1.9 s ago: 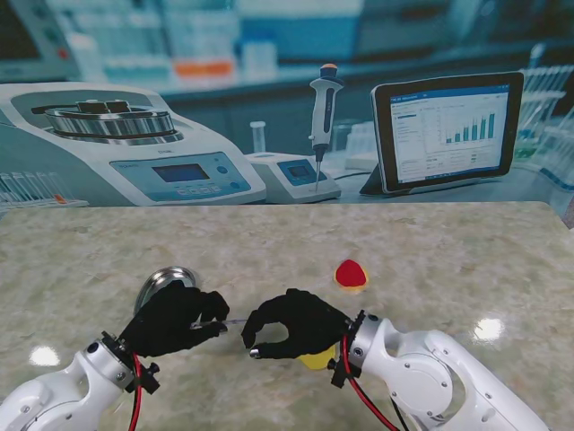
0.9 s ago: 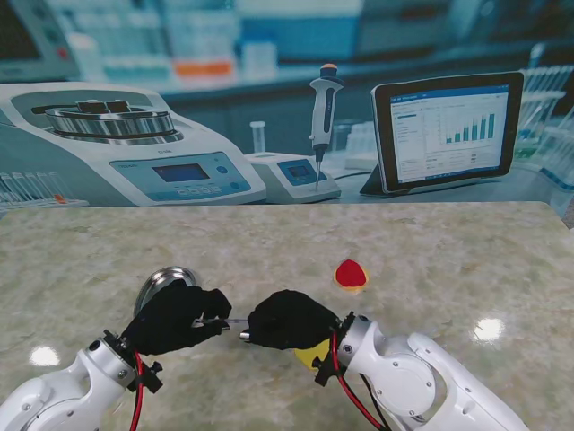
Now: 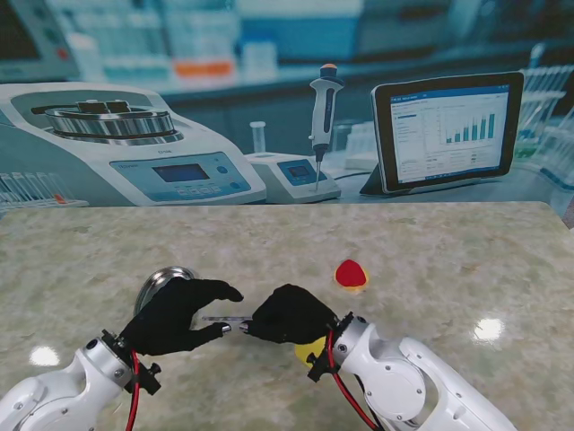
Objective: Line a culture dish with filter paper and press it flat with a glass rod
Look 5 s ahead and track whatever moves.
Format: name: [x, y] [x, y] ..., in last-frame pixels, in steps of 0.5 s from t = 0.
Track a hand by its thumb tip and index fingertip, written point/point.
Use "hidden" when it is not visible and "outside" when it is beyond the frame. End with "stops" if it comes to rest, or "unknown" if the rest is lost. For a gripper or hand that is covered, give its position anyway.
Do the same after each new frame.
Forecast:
clear glass rod: [241, 319] [269, 311] [316, 294] [354, 264] [372, 265] [375, 271] [379, 275] [380, 275] [377, 277] [378, 280] [382, 276]
left hand: [230, 329]/[241, 299] [221, 325]/[229, 282] [221, 330]/[224, 284] [224, 341]/[226, 295] [231, 358]/[236, 311] [229, 361]/[234, 312] [227, 361]/[232, 312] stops
right hand: [240, 327]/[254, 320] [266, 318]/[278, 312] [310, 297]/[322, 294] [346, 266]/[358, 263] [361, 263]/[373, 262] [363, 268]/[375, 267] [366, 273]/[377, 271] [367, 273]/[378, 271] [365, 275]/[377, 273] [366, 280]/[378, 278] [369, 276]/[381, 274]

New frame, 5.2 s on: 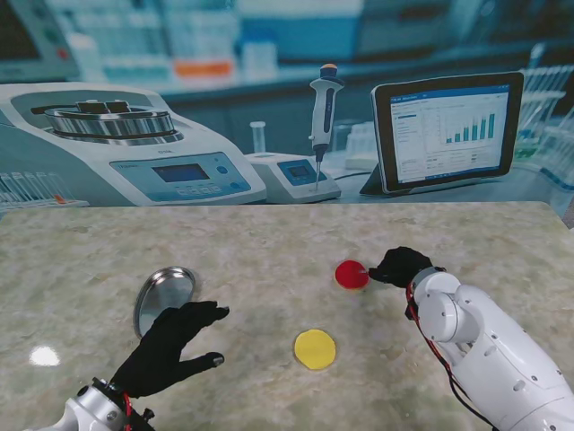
clear glass rod: [381, 274] [376, 275] [382, 273] [377, 273] [375, 274] [373, 277] [380, 281] [380, 280] [369, 279] [367, 276] [370, 272]
right hand: [369, 273]/[380, 271] [364, 275]/[376, 272] [369, 272]/[380, 270] [364, 273]/[376, 270] [362, 274]/[374, 272] [361, 277]/[372, 274] [367, 282]/[378, 278] [366, 282]/[378, 277] [355, 282]/[367, 277] [353, 279]/[365, 274] [356, 273]/[368, 270]

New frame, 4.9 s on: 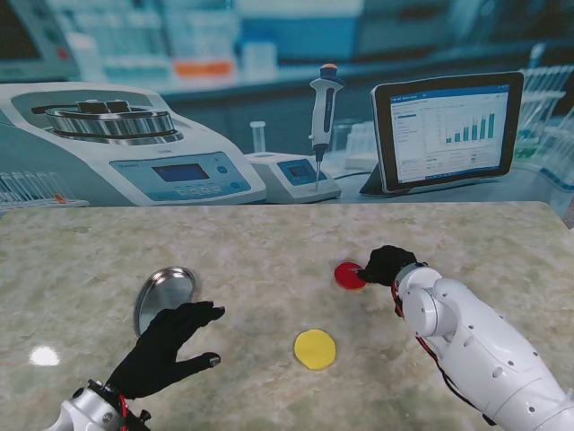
clear glass rod: [370, 272] [367, 269] [374, 274] [365, 275] [372, 278] [362, 284] [370, 277] [381, 276] [369, 271] [352, 272] [314, 297]
right hand: [357, 274]/[369, 270] [352, 270]/[365, 268] [361, 276]/[372, 272] [350, 277]/[362, 273] [358, 280]/[370, 276] [349, 288]/[361, 282] [356, 278]/[369, 275] [367, 278]/[379, 274] [356, 276]/[369, 271] [342, 279]/[355, 273] [306, 307]/[319, 299]

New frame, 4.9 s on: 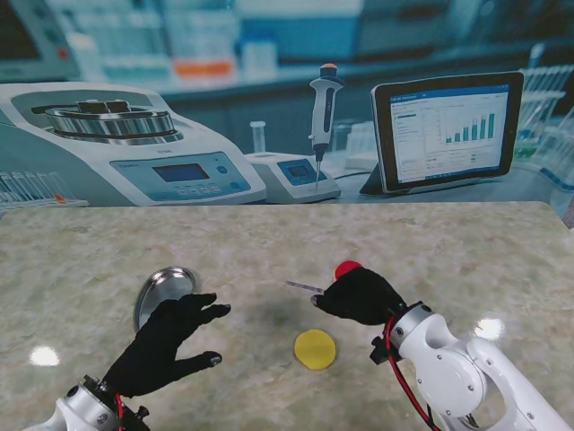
clear glass rod: [320, 291] [283, 325] [257, 334] [242, 341] [240, 342] [240, 339] [239, 341] [238, 342] [237, 341] [236, 340] [234, 337]
left hand: [221, 359]/[230, 308] [230, 365]/[245, 306] [237, 362]/[247, 323] [239, 358]/[237, 336] [236, 357]/[234, 339] [235, 357]/[230, 342] [230, 356]/[228, 340] [225, 356]/[226, 338] [223, 354]/[224, 335] [222, 352]/[225, 334] [222, 346]/[222, 331]
right hand: [312, 300]/[325, 293] [278, 337]/[291, 328] [252, 347]/[266, 337] [235, 355]/[249, 344] [231, 356]/[244, 344] [228, 353]/[241, 342] [223, 355]/[238, 343] [219, 358]/[235, 345] [216, 360]/[230, 346] [214, 362]/[224, 348] [216, 364]/[223, 352]

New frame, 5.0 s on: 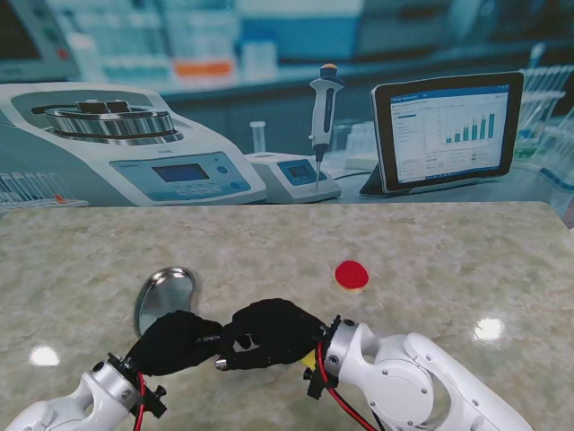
clear glass rod: [234, 337] [234, 335] [233, 331] [229, 327] [221, 325] [200, 317] [176, 309] [152, 301] [143, 306] [139, 312] [142, 315]
left hand: [222, 346]/[222, 331] [223, 344]/[222, 330] [229, 339]/[218, 328] [226, 336]/[214, 326] [219, 334]/[207, 323] [198, 326]/[186, 316] [172, 317]/[162, 308] [148, 309]/[138, 301] [145, 312]/[135, 305] [143, 318]/[133, 311] [148, 321]/[136, 312]
right hand: [216, 364]/[223, 352] [222, 363]/[227, 352] [241, 354]/[234, 338] [287, 325]/[275, 292] [310, 322]/[301, 281] [312, 323]/[305, 281] [310, 323]/[306, 281] [309, 323]/[306, 281] stops

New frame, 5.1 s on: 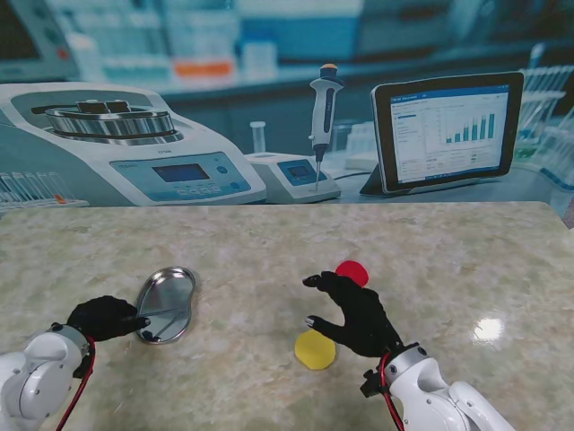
left hand: [149, 321]/[137, 312] [150, 322]/[137, 310] [149, 322]/[134, 309] [147, 324]/[131, 310] [145, 325]/[127, 311] [138, 313]/[121, 306] [154, 309]/[147, 283] [185, 333]/[183, 290] [219, 360]/[216, 312] [223, 348]/[216, 302] [231, 330]/[222, 287]
right hand: [306, 321]/[303, 282] [306, 321]/[303, 283] [306, 321]/[303, 284] [305, 321]/[302, 285] [305, 321]/[302, 285] [304, 321]/[301, 285] [304, 321]/[301, 283] [301, 322]/[300, 279] [296, 328]/[295, 283] [289, 343]/[286, 295] [289, 345]/[287, 297]

